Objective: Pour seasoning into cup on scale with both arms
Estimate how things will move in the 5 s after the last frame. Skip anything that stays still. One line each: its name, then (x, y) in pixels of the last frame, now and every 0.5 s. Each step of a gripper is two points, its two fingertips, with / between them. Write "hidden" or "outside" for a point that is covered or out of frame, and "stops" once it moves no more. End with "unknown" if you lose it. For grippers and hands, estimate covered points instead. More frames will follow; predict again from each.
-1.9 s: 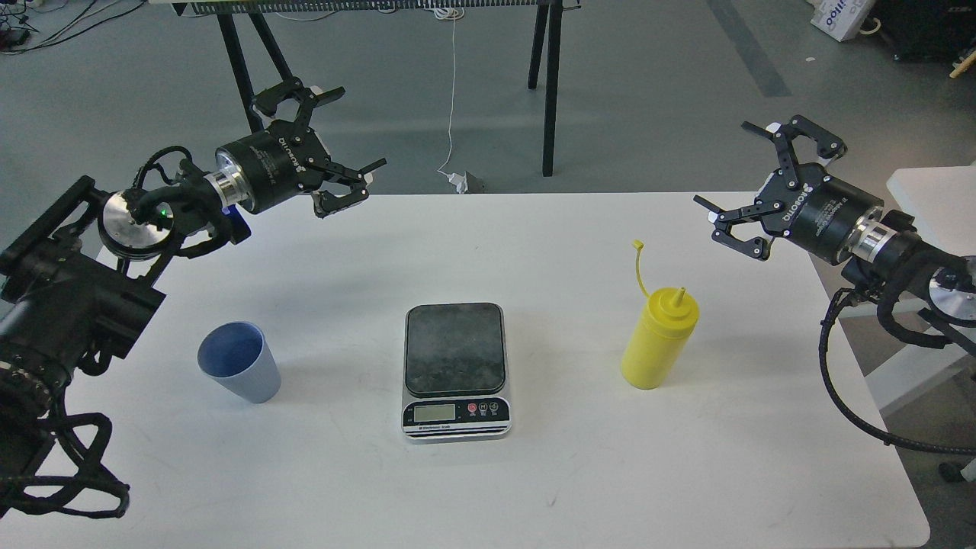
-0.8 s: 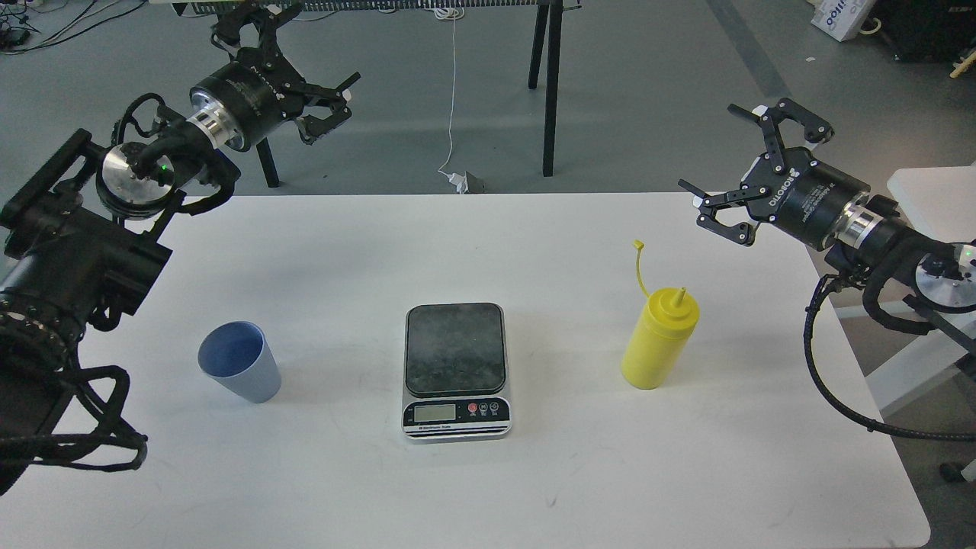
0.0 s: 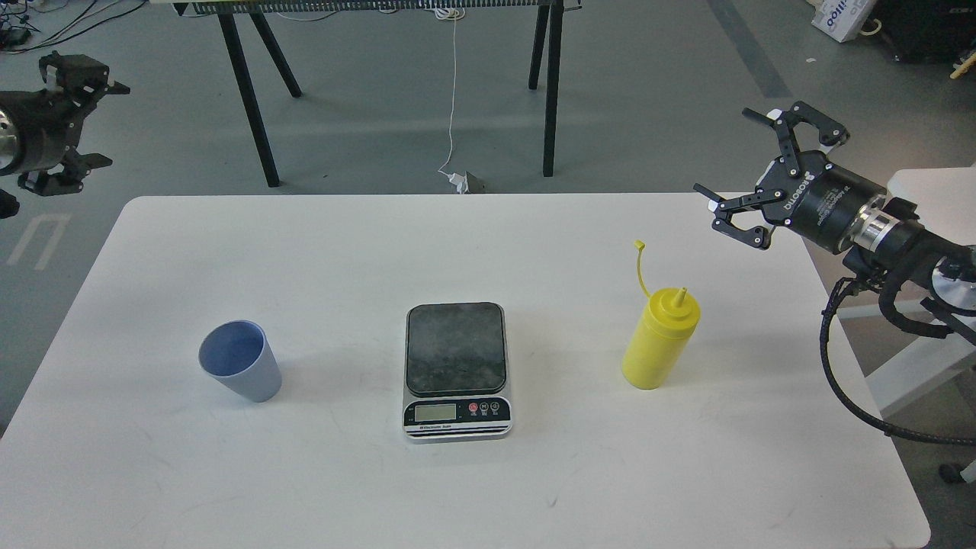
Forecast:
blue cup: (239, 361) (239, 361) (239, 361) (239, 361) (239, 361) (239, 361) (239, 361) (239, 361) (239, 361) (246, 351) (327, 317)
robot's left gripper: (134, 87)/(122, 152) (219, 180)/(173, 221) (245, 267)/(198, 304) (206, 273)/(154, 308) (228, 279)/(170, 303) (251, 315)/(192, 334) (251, 329)/(192, 346) (250, 338)/(195, 353) (237, 346)/(207, 354) (222, 348)/(218, 349) (226, 299)/(223, 300)
robot's right gripper: (749, 111)/(702, 178) (751, 127)/(706, 193) (753, 143)/(708, 207) (753, 146)/(709, 210) (757, 150)/(713, 213) (762, 161)/(718, 222) (766, 164)/(722, 225) (770, 164)/(725, 224) (771, 166)/(727, 226) (773, 170)/(729, 230) (772, 177)/(728, 236)

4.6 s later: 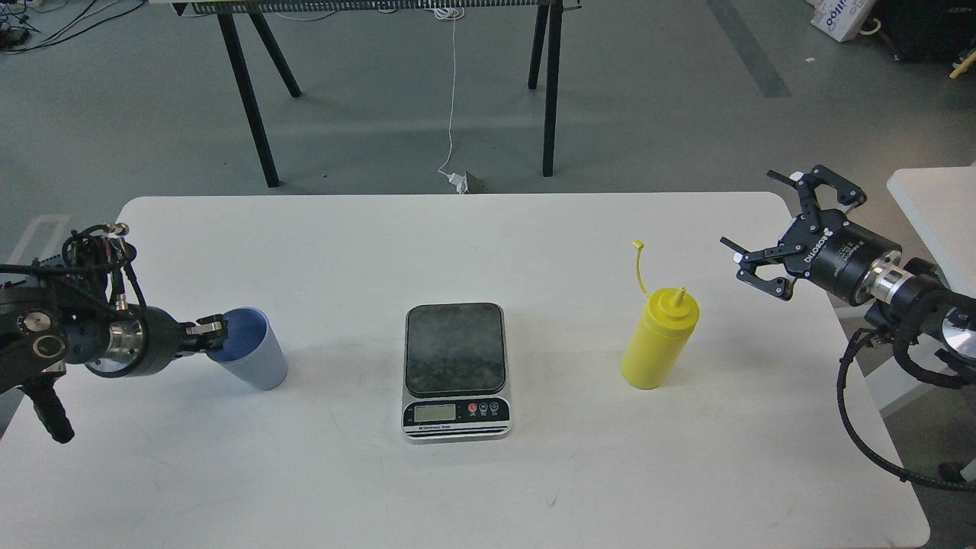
blue cup: (249, 348) (351, 308) (448, 273) (460, 316) (455, 320) (465, 320) stops
robot's left gripper: (221, 345)/(218, 346) (244, 246)/(240, 248) (423, 266)/(419, 267) (438, 307)/(434, 307) (436, 309)/(427, 309) (438, 274)/(394, 279) (428, 114)/(379, 149) outside/(290, 15) (179, 68)/(227, 131) (177, 129)/(223, 184) (189, 150)/(232, 204)
robot's right gripper: (773, 173)/(729, 233) (771, 177)/(727, 236) (778, 176)/(734, 234) (789, 170)/(742, 228) (789, 170)/(743, 228) (788, 172)/(742, 230) (783, 170)/(737, 228) (767, 132)/(726, 197) (740, 81)/(708, 155) outside (925, 272)/(856, 287)

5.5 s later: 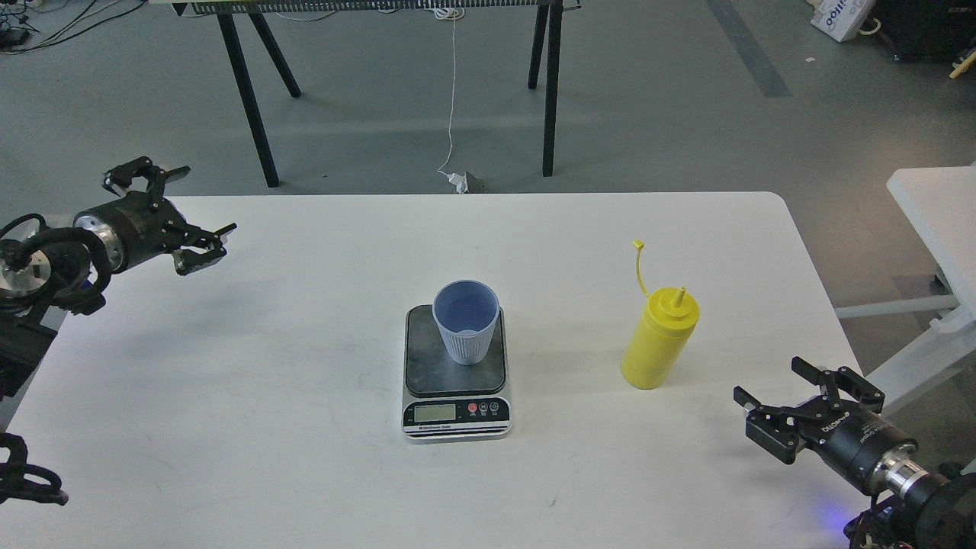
yellow squeeze bottle: (659, 337) (659, 337) (655, 332) (653, 323) (664, 272) (653, 32) (497, 81) (469, 141) (456, 170) (459, 177) (465, 56)
robot's left gripper: (192, 173)/(234, 226) (188, 185)/(229, 237) (182, 192)/(223, 243) (180, 199)/(221, 250) (177, 214)/(218, 264) (180, 204)/(224, 252) (176, 192)/(224, 238) (182, 193)/(229, 239) stops
robot's right gripper: (798, 361)/(744, 386) (738, 344)/(687, 373) (703, 334)/(654, 363) (669, 309)/(625, 336) (639, 280)/(638, 280) (625, 7)/(624, 9) (485, 59)/(486, 60) (452, 123)/(453, 123) (440, 156)/(442, 156) (444, 164)/(445, 164) (441, 39)/(443, 40)

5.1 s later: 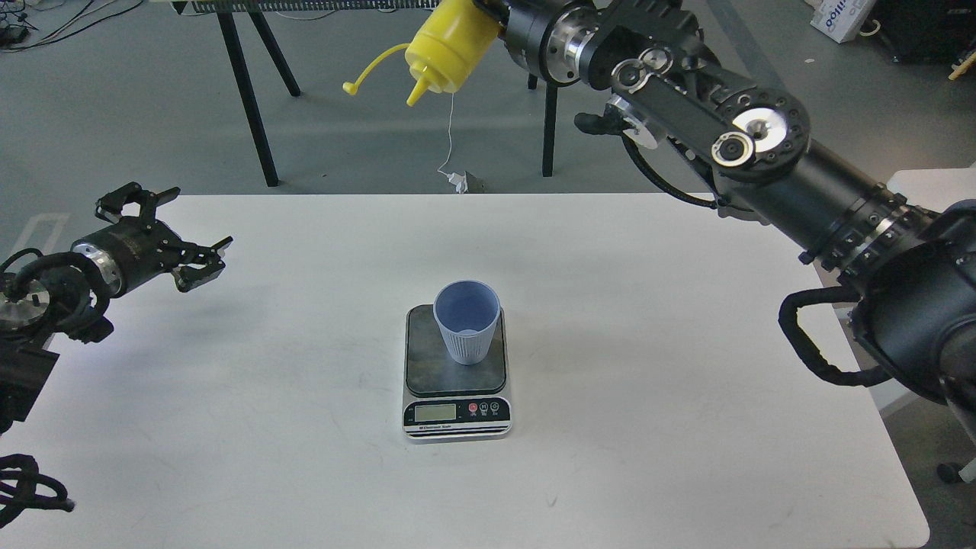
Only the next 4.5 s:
yellow squeeze bottle: (467, 20) hidden (738, 131) (708, 219) (691, 275) (677, 312) (673, 315) stops
robot's left gripper: (182, 193)/(230, 239) (179, 193)/(226, 239) (199, 191)/(244, 240) (203, 193)/(247, 241) (203, 193)/(247, 242) (205, 193)/(248, 241) (205, 194)/(248, 243) (210, 196)/(253, 244) (213, 182)/(257, 230) (221, 73)/(275, 126)
robot's right gripper: outside outside (715, 125)/(714, 126) (660, 261)/(659, 262) (669, 296)/(654, 302) (686, 296)/(636, 318) (697, 312)/(645, 337) (801, 358)/(739, 387) (823, 176)/(757, 219) (791, 107)/(728, 152)

